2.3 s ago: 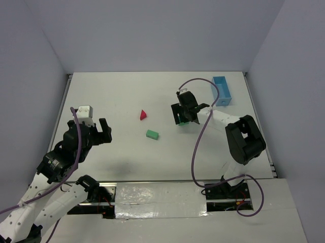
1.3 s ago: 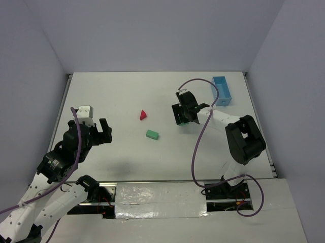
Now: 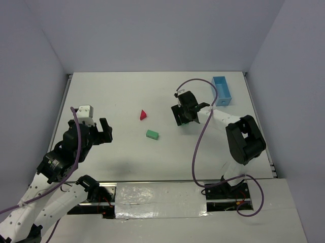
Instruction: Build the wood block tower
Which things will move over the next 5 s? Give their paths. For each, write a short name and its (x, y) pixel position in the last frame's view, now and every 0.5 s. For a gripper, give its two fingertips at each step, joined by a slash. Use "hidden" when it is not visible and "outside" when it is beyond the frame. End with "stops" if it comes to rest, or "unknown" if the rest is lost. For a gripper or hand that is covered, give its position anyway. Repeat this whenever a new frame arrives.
light green notched block: (152, 135) (152, 135) (152, 135) (152, 135) (152, 135) (152, 135) (152, 135) (152, 135) (151, 135) (170, 122) (187, 111)
robot's right gripper: (179, 122)/(189, 118) (179, 122)/(190, 118) (179, 121)/(190, 117) (179, 120)/(189, 116) (174, 111)/(190, 108) (144, 128)/(161, 129) (144, 132)/(160, 135) (147, 130)/(161, 133) (148, 130)/(159, 132) (151, 124)/(163, 124) (183, 107)/(194, 104)

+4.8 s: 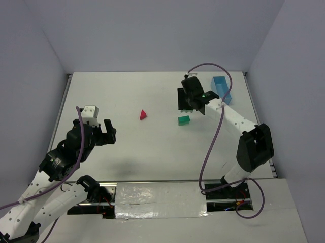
light green notched block: (187, 109) (187, 112) (185, 114) (185, 116) stops
robot's right gripper: (181, 106)/(192, 105) (182, 110)/(192, 107) (180, 110)/(190, 108) (179, 114)/(190, 111) (179, 115)/(189, 112) (179, 115)/(189, 112) (179, 115)/(189, 113) (178, 114)/(188, 112) (177, 115)/(190, 111) stops

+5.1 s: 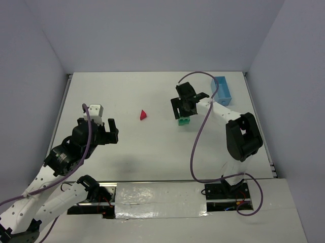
robot's right gripper: (178, 117)/(191, 114) (179, 117)/(191, 114) (179, 117)/(190, 114) (179, 118)/(190, 114) (179, 118)/(190, 114) (178, 118)/(190, 114) (179, 118)/(190, 114) (178, 118)/(190, 114) (178, 118)/(189, 114) (177, 118)/(190, 113) (175, 109)/(191, 104)

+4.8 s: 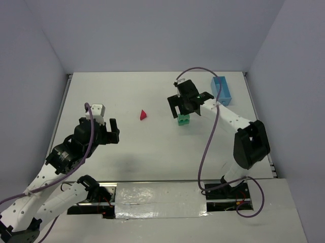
robot's right gripper: (175, 114)/(191, 109) (176, 116)/(192, 112) (177, 117)/(193, 114) stops

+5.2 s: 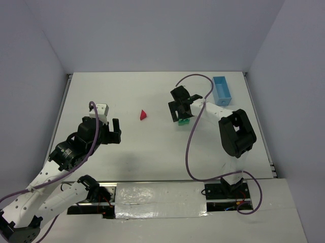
red triangular block: (143, 115) (143, 115) (143, 115) (143, 115) (142, 116) (144, 120) (150, 124) (164, 129) hidden (160, 134) (166, 138)
robot's left gripper: (101, 129)/(120, 131) (101, 129)/(120, 131) (122, 117)/(140, 115) (135, 110)/(148, 109) (137, 116)/(145, 116) (137, 121)/(143, 121) (155, 125)/(161, 122) (163, 128)/(168, 124) (163, 127)/(167, 123) (162, 130)/(173, 124) (151, 130)/(163, 133)
robot's right gripper: (178, 119)/(194, 115) (176, 117)/(191, 112) (179, 115)/(196, 113) (178, 128)/(193, 125) (178, 136)/(194, 133) (173, 137)/(188, 134) (155, 140)/(168, 135) (160, 131)/(169, 129) (160, 130)/(165, 128) (161, 132)/(165, 128) (164, 150)/(166, 144)

